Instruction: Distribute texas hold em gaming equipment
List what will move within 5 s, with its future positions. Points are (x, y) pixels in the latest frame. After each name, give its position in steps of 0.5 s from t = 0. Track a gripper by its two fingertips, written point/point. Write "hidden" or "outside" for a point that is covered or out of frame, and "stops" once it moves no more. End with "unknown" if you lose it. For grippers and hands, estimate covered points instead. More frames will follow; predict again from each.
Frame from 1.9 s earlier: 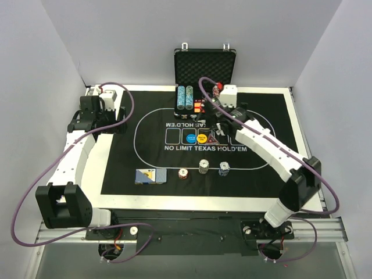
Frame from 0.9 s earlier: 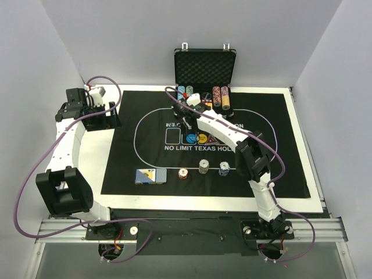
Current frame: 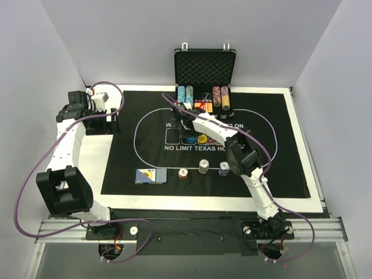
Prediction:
blue small blind button: (191, 138) (191, 139) (190, 141) (187, 144) (186, 145) (186, 146) (186, 146) (185, 146) (178, 146) (152, 149) (135, 151)
left gripper: (110, 134)/(120, 133) (109, 134)/(119, 134) (109, 135)/(120, 134) (108, 135)/(119, 134) (107, 134)/(118, 133) (107, 134)/(117, 133) (107, 134)/(117, 133) (106, 134)/(117, 132) (105, 132)/(115, 131) (98, 132)/(109, 130) (94, 132)/(105, 130)
right gripper: (184, 138)/(196, 136) (184, 139)/(197, 137) (183, 140)/(196, 138) (158, 138)/(170, 138) (174, 139)/(189, 140) (176, 144)/(193, 143) (177, 145)/(192, 144) (178, 146)/(192, 144) (172, 146)/(185, 145) (148, 147)/(159, 147) (139, 145)/(150, 147)

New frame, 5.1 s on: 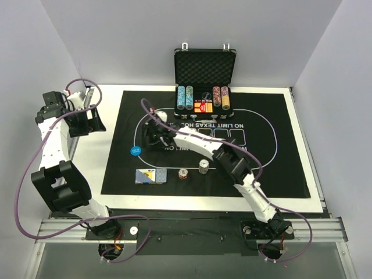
yellow big blind button: hidden (202, 139) (202, 139) (202, 139) (202, 139) (202, 139) (204, 139) (208, 138) (230, 134) (246, 123) (251, 120)
red and black triangular marker: hidden (212, 140) (212, 140) (212, 140) (213, 140) (216, 142) (217, 142) (218, 143) stops
left gripper: (94, 132)/(105, 130) (102, 135)/(113, 134) stops
right gripper: (144, 144)/(155, 146) (196, 129)/(208, 134) (195, 135)/(209, 138) (195, 138)/(208, 138) (195, 139)/(208, 138) (196, 141)/(209, 140) (198, 141)/(210, 139) (203, 139)/(214, 138) (225, 133)/(235, 134) (241, 122)/(252, 123) (245, 117)/(257, 121)

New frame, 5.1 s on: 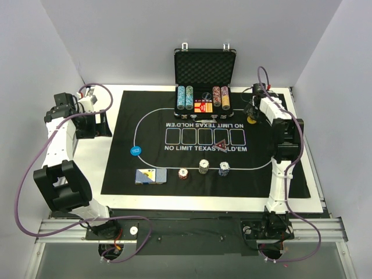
red and black triangular marker: (220, 145) (220, 145) (220, 145) (220, 145) (221, 146) (226, 152) (228, 155) (231, 157) (231, 158) (252, 161) (256, 163)
right gripper: (246, 116)/(258, 120) (230, 119)/(244, 125) (212, 139)/(227, 142) (214, 142)/(228, 144) (216, 144)/(228, 147) (222, 148)/(233, 156) (221, 150)/(232, 155) (220, 151)/(232, 155) (218, 154)/(229, 157) (240, 159)/(250, 162) (239, 154)/(249, 158)

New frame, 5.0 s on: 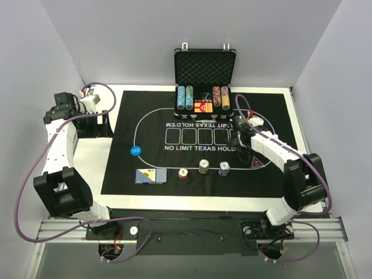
left gripper: (102, 137)/(113, 136) (110, 144)/(121, 144) (108, 143)/(118, 142) stops
right gripper: (238, 154)/(249, 158) (196, 142)/(208, 145) (172, 165)/(187, 165) (176, 170)/(189, 170) (177, 173)/(189, 173) stops

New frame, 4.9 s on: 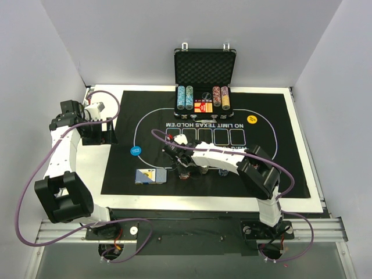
red and white poker chips: (184, 173) (184, 173) (181, 170) (173, 161) (161, 157) (152, 154) stops
right gripper: (179, 174)/(190, 173) (179, 174)/(190, 173) (176, 171)/(187, 169) (168, 161)/(178, 160) (156, 157)/(166, 156) (147, 151)/(159, 151) (149, 148)/(162, 148) (168, 159)/(180, 159) (177, 172)/(189, 171) (178, 174)/(189, 173) (178, 176)/(189, 174)

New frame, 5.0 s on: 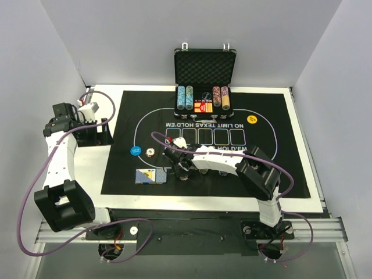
red and white poker chips: (184, 175) (184, 175) (184, 175) (184, 175) (184, 173) (189, 165) (222, 138) (246, 122) (244, 127) stops
right gripper: (178, 176)/(189, 174) (178, 176)/(189, 174) (177, 174)/(189, 173) (179, 175)/(190, 174) (179, 173)/(190, 172) (184, 164)/(195, 164) (217, 137)/(228, 138) (240, 119)/(252, 121) (238, 120)/(251, 124) (214, 119)/(226, 123) (177, 161)/(191, 162)

